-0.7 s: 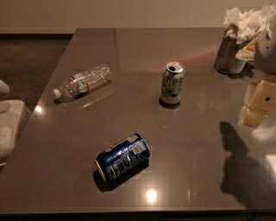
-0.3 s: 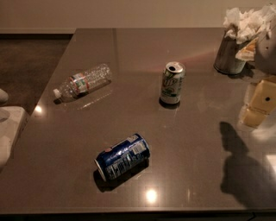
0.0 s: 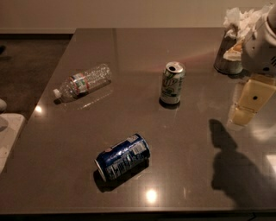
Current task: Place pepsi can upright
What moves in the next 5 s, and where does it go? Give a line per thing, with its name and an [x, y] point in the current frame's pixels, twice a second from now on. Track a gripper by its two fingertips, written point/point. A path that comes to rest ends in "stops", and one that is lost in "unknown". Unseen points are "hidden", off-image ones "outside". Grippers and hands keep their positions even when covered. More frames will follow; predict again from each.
blue Pepsi can: [123, 157] [123, 157] [123, 157] [123, 157] [123, 157] [123, 157] [123, 157] [122, 156] [121, 154] [124, 147] [131, 128]
robot gripper: [235, 128]/[226, 58] [206, 129]/[189, 61] [182, 142]/[157, 71] [161, 161]/[128, 85] [151, 172]/[116, 96] [145, 180]/[112, 106] [140, 188]/[108, 116] [136, 185]/[109, 124] [126, 172]/[116, 143] [129, 166]/[120, 136] [133, 145]/[125, 117]

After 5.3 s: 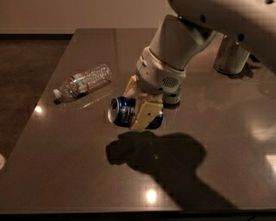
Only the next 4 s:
blue Pepsi can: [135, 113] [139, 108] [141, 106] [142, 111] [144, 117] [144, 122] [144, 126] [144, 126] [147, 128]
robot gripper: [135, 129]/[127, 101] [132, 122]/[132, 96] [131, 119]/[135, 92] [132, 123]/[137, 95] [134, 129]/[141, 101] [134, 135]/[141, 107] [134, 137]/[141, 110] [132, 141]/[141, 108] [131, 152]/[144, 101]

